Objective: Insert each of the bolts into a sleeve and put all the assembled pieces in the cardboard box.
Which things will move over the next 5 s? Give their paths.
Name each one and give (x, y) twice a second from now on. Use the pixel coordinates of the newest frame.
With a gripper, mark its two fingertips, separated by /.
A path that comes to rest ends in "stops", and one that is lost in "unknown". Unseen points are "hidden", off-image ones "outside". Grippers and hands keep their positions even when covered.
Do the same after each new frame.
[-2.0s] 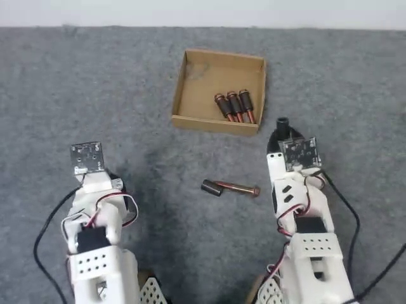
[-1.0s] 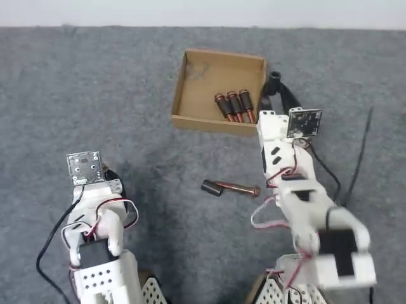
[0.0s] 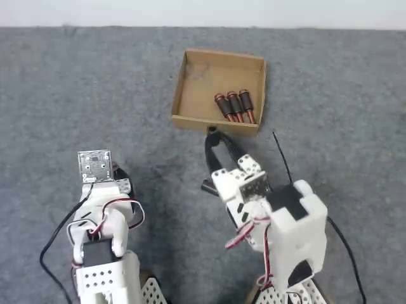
black sleeve: (213, 136) (208, 145) (203, 155) stops
copper bolt: (115, 173) (113, 154) (111, 136) (139, 120) (167, 105) (190, 96) (192, 112) (195, 122) (199, 130) (198, 142) (197, 155)
left gripper: (110, 169)/(117, 167) (107, 149)/(116, 147) (104, 130)/(115, 127) (132, 114)/(143, 112) (159, 99)/(171, 97) (182, 91)/(195, 89) (185, 108)/(197, 107) (188, 116)/(200, 116) (192, 124)/(204, 124) (191, 137)/(203, 137) (190, 149)/(202, 150)
right gripper: (208, 139)/(219, 134) (203, 149)/(215, 143) (199, 160)/(210, 153) stops

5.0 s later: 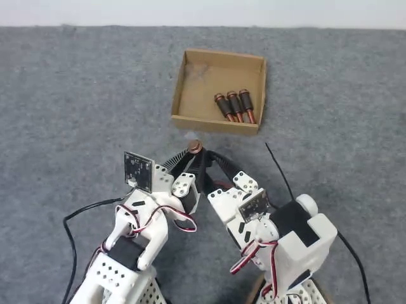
black sleeve: (204, 156) (208, 156) (211, 155) (215, 155) stops
copper bolt: (197, 155) (203, 154) (208, 153) (213, 152) (214, 153) stops
left gripper: (190, 149)/(202, 150) (195, 148)/(208, 149) (200, 147)/(214, 149) (206, 146)/(219, 148) (205, 144)/(221, 147) (204, 141)/(222, 146) (191, 134)/(209, 137) (141, 128)/(162, 129) (118, 136)/(140, 136) (126, 152)/(146, 151) (131, 160)/(138, 160)
right gripper: (200, 160)/(211, 154) (203, 159)/(215, 153) (207, 158)/(219, 151) (211, 156)/(223, 150) stops

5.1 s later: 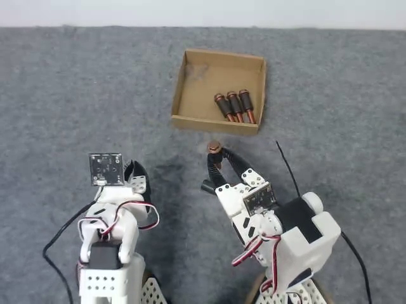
black sleeve: (216, 155) (219, 128) (215, 105) (205, 84) hidden hidden hidden (211, 104) stops
copper bolt: (216, 155) (220, 129) (216, 106) (206, 85) (207, 97) (207, 103) hidden (213, 107) stops
left gripper: (131, 161)/(135, 161) (132, 166)/(136, 166) (132, 168)/(136, 168) stops
right gripper: (210, 157)/(223, 151) (214, 130)/(227, 125) (209, 107)/(222, 102) (199, 86)/(212, 81) (202, 99)/(214, 94) (204, 105)/(217, 100) (208, 108)/(222, 102) (221, 125)/(235, 119) (239, 170)/(252, 162) (242, 205)/(253, 193) (228, 204)/(239, 191)

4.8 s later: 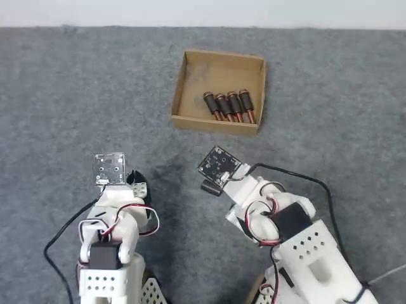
black sleeve: (212, 187) hidden hidden hidden hidden (228, 158) (270, 161) (314, 177) (336, 196) stops
left gripper: (133, 170)/(136, 171) (133, 170)/(136, 171) (133, 170)/(136, 170) (133, 170)/(136, 170) (133, 170)/(136, 170) (133, 170)/(136, 170) (133, 170)/(136, 170) (129, 170)/(133, 170) (126, 170)/(130, 170) (129, 165)/(133, 165) (124, 149)/(128, 149)
right gripper: (233, 206)/(244, 194) (222, 201)/(232, 188) (210, 196)/(219, 182) (209, 194)/(215, 182) (209, 189)/(216, 178) (224, 164)/(235, 156) (265, 165)/(277, 162) (307, 178)/(320, 180) (330, 195)/(343, 200) stops

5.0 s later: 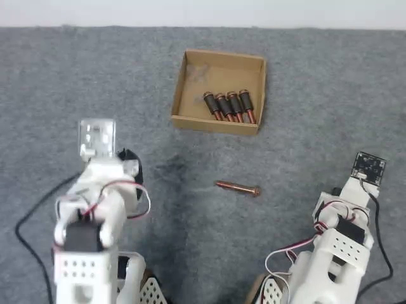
left gripper: (124, 149)/(128, 149) (170, 163)/(174, 168) (205, 176)/(207, 187) (223, 180)/(223, 194) (234, 179)/(234, 194) (246, 177)/(244, 193) (244, 180)/(242, 191) (242, 182)/(241, 189) (245, 173)/(244, 181) (217, 163)/(218, 168) (189, 152)/(193, 156)

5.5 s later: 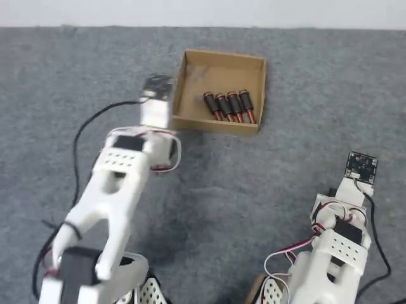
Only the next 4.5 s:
black sleeve: (332, 196) (314, 170) (295, 145) (289, 112) (282, 79) (261, 72) (239, 96) (218, 120) (213, 135) (220, 144)
left gripper: (160, 142)/(168, 143) (139, 154)/(147, 154) (118, 166)/(126, 165) (110, 171)/(118, 169) (111, 170)/(118, 169) (111, 170)/(119, 168) (112, 169)/(119, 168) (112, 169)/(120, 168) (115, 168)/(123, 167) (120, 167)/(128, 167)
right gripper: (325, 196)/(338, 199) (307, 171)/(320, 173) (288, 147)/(302, 147) (281, 115)/(296, 114) (274, 81)/(289, 80) (255, 75)/(269, 73) (233, 100)/(247, 96) (212, 125)/(226, 119) (208, 141)/(221, 134) (214, 149)/(227, 143)

